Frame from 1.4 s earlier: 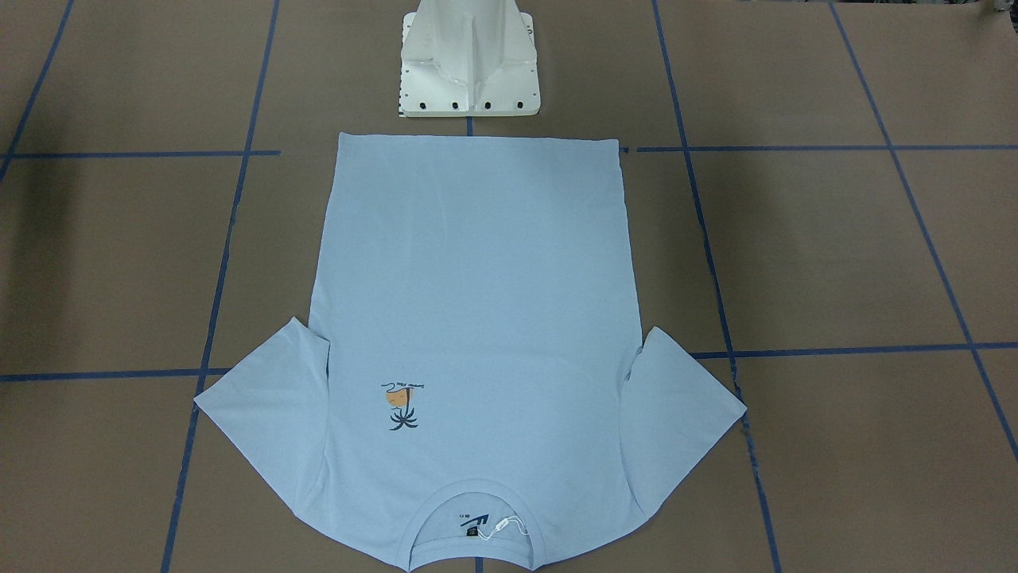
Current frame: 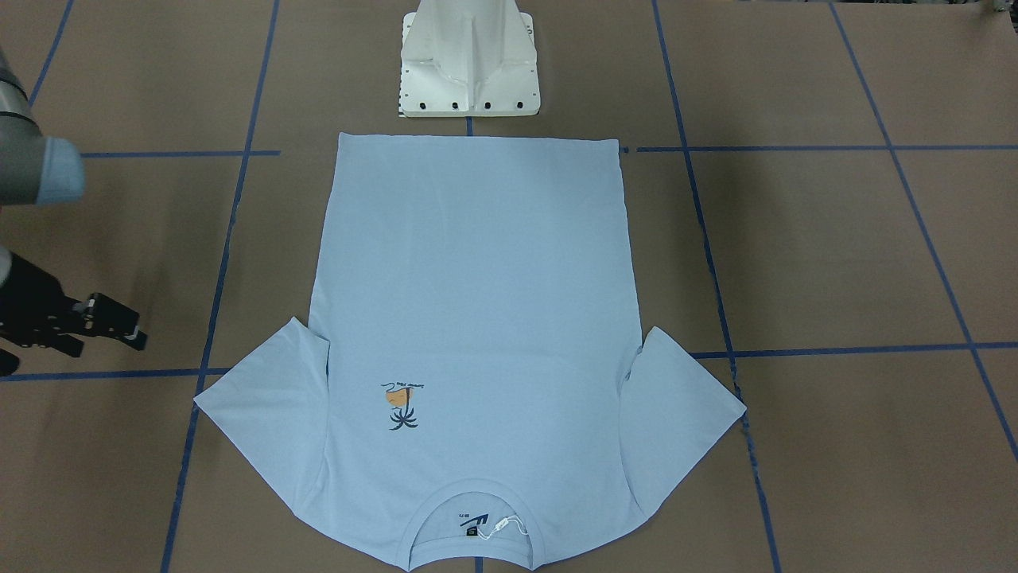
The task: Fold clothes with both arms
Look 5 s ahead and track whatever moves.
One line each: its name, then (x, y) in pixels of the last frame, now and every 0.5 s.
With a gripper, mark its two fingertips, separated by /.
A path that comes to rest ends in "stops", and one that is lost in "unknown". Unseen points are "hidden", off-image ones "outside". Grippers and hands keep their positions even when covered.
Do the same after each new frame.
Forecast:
robot's left gripper: outside outside outside outside outside outside outside outside outside/(993, 201) (899, 301)/(852, 279) (787, 361)/(735, 356)
robot's right gripper: (142, 343)/(83, 350) (234, 369)/(180, 369) (226, 386)/(177, 382) (226, 399)/(189, 395) (217, 403)/(202, 402) (247, 394)/(247, 394) (342, 397)/(341, 397) (413, 392)/(397, 387) (487, 351)/(437, 340) (483, 261)/(431, 255) (453, 215)/(402, 214)

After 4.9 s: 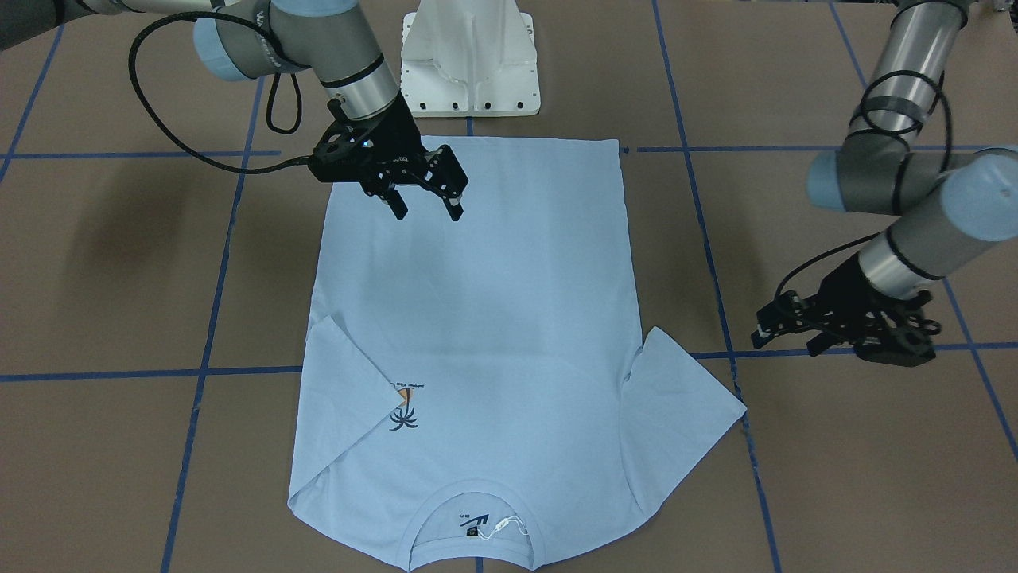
robot's left gripper: (809, 351)/(758, 343) (767, 394)/(720, 395) (757, 407)/(714, 409) (751, 410)/(717, 412) (734, 413)/(728, 413) (686, 409)/(685, 410) (608, 400)/(607, 400) (588, 427)/(587, 427) (577, 385)/(550, 387) (578, 290)/(539, 287) (591, 246)/(551, 240)
robot's right gripper: (457, 218)/(406, 217) (444, 213)/(394, 212) (444, 213)/(394, 212) (443, 215)/(393, 214) (444, 214)/(394, 213) (444, 214)/(393, 213) (437, 217)/(387, 215) (435, 218)/(385, 216) (433, 216)/(384, 214) (414, 167)/(369, 158) (390, 149)/(350, 132)

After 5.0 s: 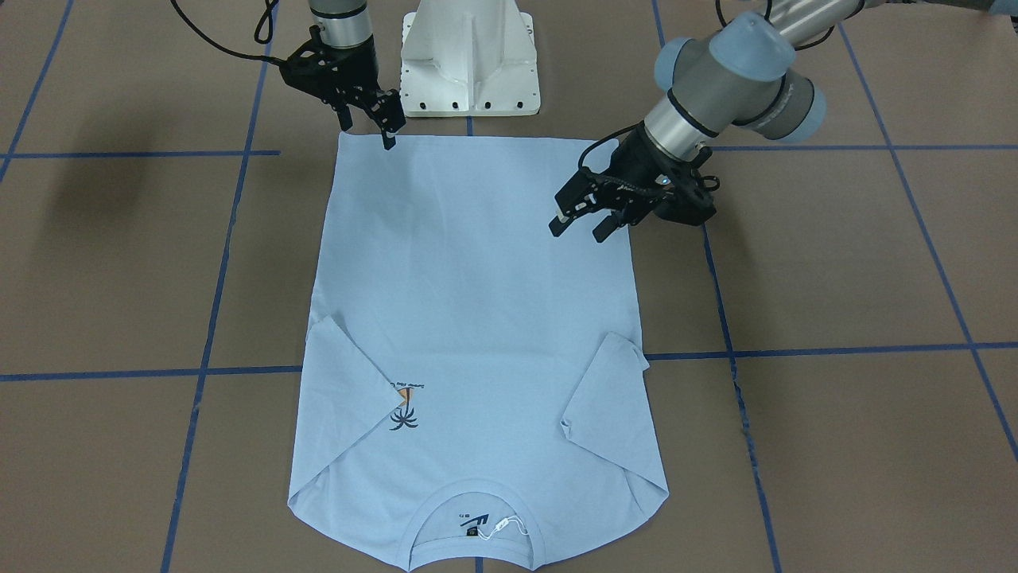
robot's left gripper: (593, 240)/(554, 234) (617, 201)/(578, 192) (615, 197)/(576, 189) (613, 196)/(574, 187) (613, 197)/(574, 189) (609, 178)/(571, 171) (608, 142)/(573, 149) (629, 135)/(600, 145) (629, 138)/(603, 148) (624, 140)/(603, 148) (618, 144)/(602, 151)
robot's right gripper: (389, 147)/(350, 130) (382, 136)/(346, 117) (368, 139)/(334, 121) (361, 145)/(332, 128) (349, 144)/(339, 138) (344, 135)/(343, 134) (344, 131)/(343, 130) (342, 131)/(342, 131) stops

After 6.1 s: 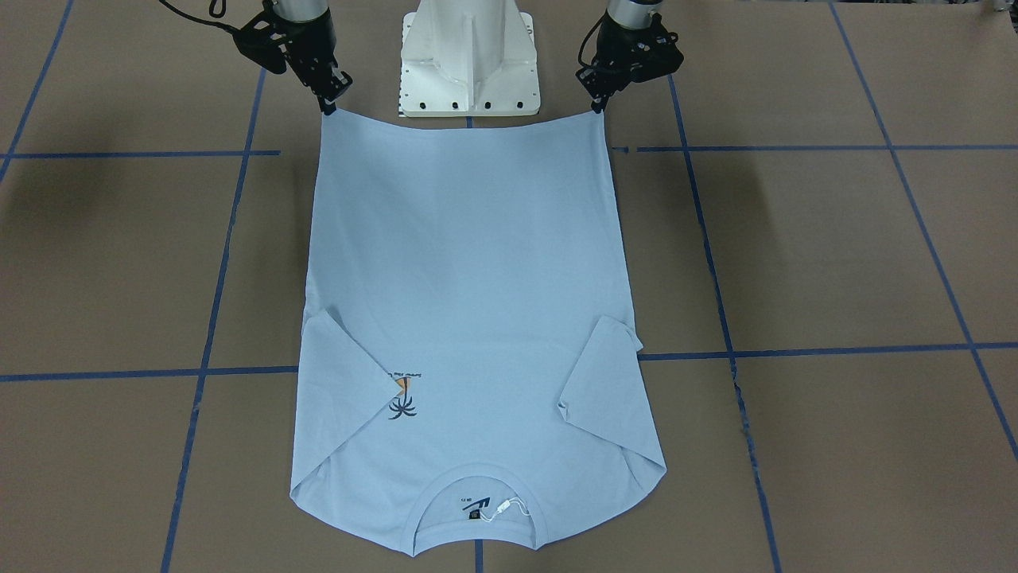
light blue t-shirt: (471, 342) (468, 318) (467, 307) (471, 332) (474, 357) (479, 373) (485, 385) (488, 391) (492, 397) stops
robot's left gripper: (595, 113)/(595, 113) (585, 56)/(584, 56) (594, 111)/(594, 111) (623, 228)/(623, 228) (642, 328)/(642, 328) (653, 384)/(652, 384) (664, 402)/(664, 402) (679, 413)/(679, 413) (686, 417)/(685, 417) (689, 416)/(681, 419) (672, 400)/(661, 403)
robot's right gripper: (330, 113)/(329, 113) (317, 83)/(316, 83) (315, 142)/(314, 141) (300, 256)/(299, 255) (297, 365)/(296, 365) (299, 415)/(298, 414) (303, 428)/(302, 428) (311, 432)/(310, 431) (312, 435)/(311, 435) (337, 445)/(304, 429) (336, 357)/(295, 338)

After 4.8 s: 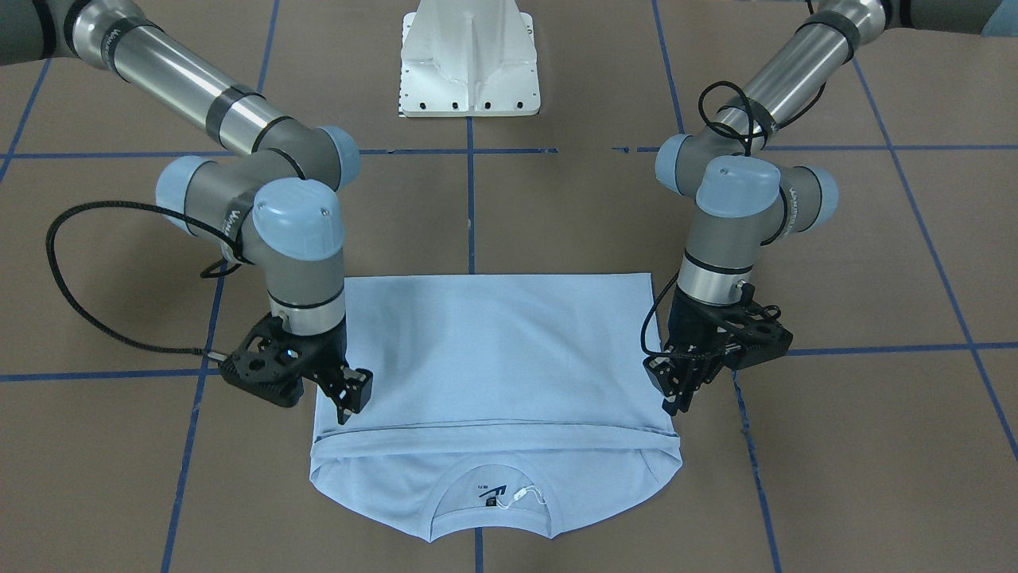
light blue t-shirt: (493, 399) (493, 399) (493, 399) (493, 399) (491, 394) (487, 382) (438, 306) (412, 253) (403, 218) (398, 196) (398, 195)
robot's left gripper: (681, 410)/(671, 414) (670, 395)/(659, 398) (670, 382)/(659, 384) (673, 377)/(661, 379) (674, 375)/(662, 377) (672, 371)/(660, 373) (658, 355)/(646, 356) (627, 306)/(607, 306) (609, 245)/(572, 244) (596, 200)/(564, 208) (579, 186)/(552, 195)
robot's right gripper: (344, 422)/(299, 402) (338, 319)/(302, 297) (347, 296)/(318, 272) (348, 296)/(320, 273) (340, 289)/(331, 282) (343, 256)/(343, 255) (342, 140)/(342, 139) (342, 42)/(341, 42) (344, 36)/(318, 22) (358, 106)/(317, 79) (365, 149)/(322, 124)

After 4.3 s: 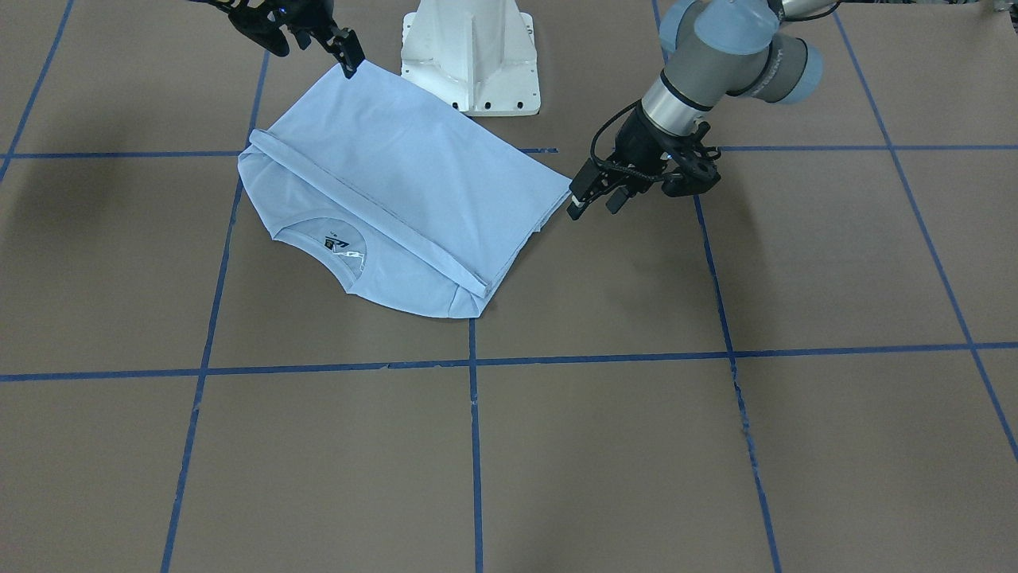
light blue t-shirt: (398, 196) (398, 195) (398, 195) (398, 194) (401, 195) (414, 211) (434, 253) (446, 298) (455, 324) (462, 331) (466, 334)
robot's left gripper: (607, 212)/(571, 217) (582, 189)/(553, 198) (577, 183)/(551, 192) (571, 185)/(556, 190) (568, 190)/(567, 190) (585, 220)/(584, 221) (586, 332)/(585, 332) (567, 427)/(566, 427) (574, 460)/(573, 460) (596, 471)/(593, 472) (623, 428)/(597, 437)
robot's right gripper: (350, 76)/(309, 50) (362, 141)/(320, 115) (368, 158)/(325, 132) (365, 169)/(323, 142) (363, 181)/(322, 152) (362, 185)/(321, 157) (374, 188)/(332, 163) (371, 195)/(330, 170) (382, 195)/(339, 173) (394, 196)/(347, 179) (407, 183)/(353, 178)

